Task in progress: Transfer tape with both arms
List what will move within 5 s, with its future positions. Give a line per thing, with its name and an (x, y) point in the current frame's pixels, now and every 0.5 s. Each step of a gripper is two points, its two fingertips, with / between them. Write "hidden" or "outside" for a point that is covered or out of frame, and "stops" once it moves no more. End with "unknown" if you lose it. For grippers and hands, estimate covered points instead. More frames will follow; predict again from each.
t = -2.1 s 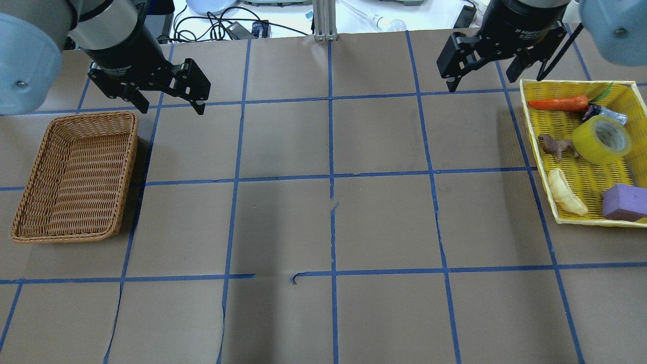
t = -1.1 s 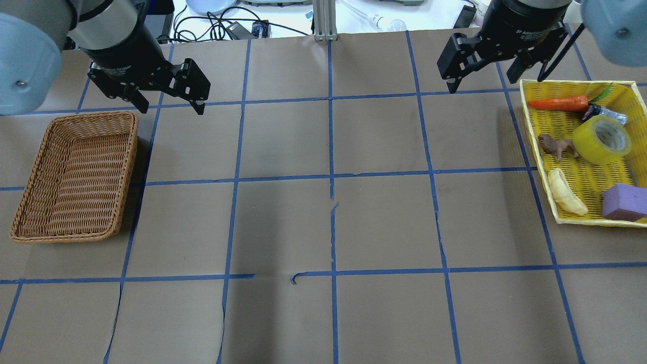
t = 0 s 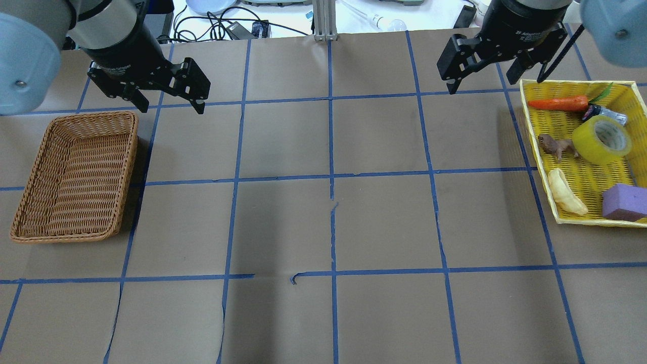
yellow tape roll: (602, 140) (602, 140) (602, 140) (602, 140) (602, 140) (602, 140) (602, 140) (602, 140) (602, 128) (603, 107) (517, 104)
robot's right gripper: (452, 89)/(507, 80) (452, 89)/(508, 81) (452, 89)/(508, 81) (454, 88)/(509, 79) (502, 79)/(554, 71) (580, 87)/(622, 76) (596, 118)/(621, 108) (575, 142)/(594, 134) (584, 143)/(590, 140) (586, 117)/(594, 114) (493, 101)/(502, 99)

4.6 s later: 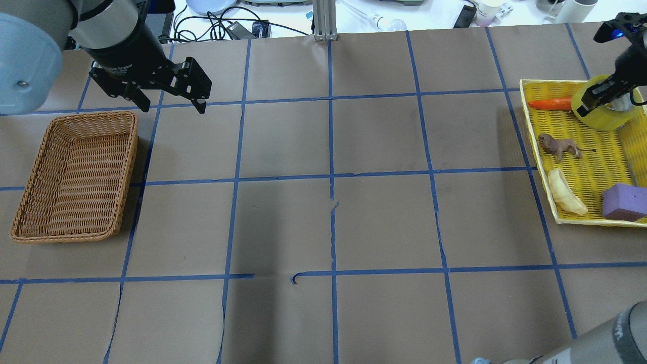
yellow tape roll: (604, 104) (503, 105) (402, 105) (348, 105) (339, 106) (333, 106) stops
robot's left gripper: (151, 109)/(202, 109) (151, 109)/(202, 109) (151, 109)/(202, 109) (150, 109)/(202, 109) (150, 109)/(201, 109) (149, 108)/(201, 109) (162, 94)/(211, 94) (210, 87)/(253, 85) (272, 83)/(309, 76) (302, 98)/(335, 92) (306, 103)/(334, 100)
robot's right gripper: (580, 113)/(588, 110) (477, 101)/(486, 100) (364, 103)/(373, 103) (315, 96)/(323, 97) (309, 102)/(323, 103) (301, 86)/(336, 89) (337, 100)/(381, 98) (394, 134)/(448, 126) (456, 98)/(511, 93) (460, 81)/(516, 76) (457, 84)/(514, 76)

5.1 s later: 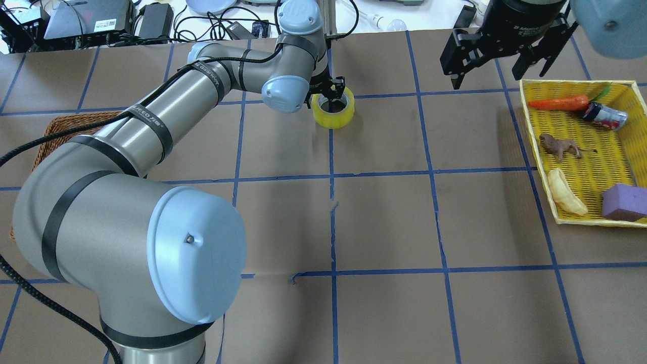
yellow tape roll: (333, 106) (333, 102) (275, 84) (189, 99) (104, 138) (85, 157) (86, 163) (90, 165) stops
robot's left gripper: (309, 104)/(332, 102) (313, 102)/(321, 101) (261, 83)/(269, 82) (158, 90)/(166, 90) (82, 135)/(89, 136) (58, 151)/(64, 153) (69, 155)/(79, 157) (77, 119)/(107, 129) (129, 109)/(169, 111) (146, 129)/(197, 125) (153, 122)/(206, 119)

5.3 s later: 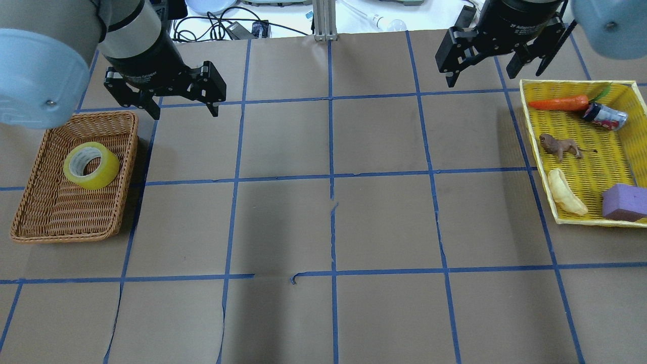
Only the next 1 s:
robot's left gripper: (161, 115)/(214, 112) (165, 97)/(217, 97) (162, 106)/(214, 106)

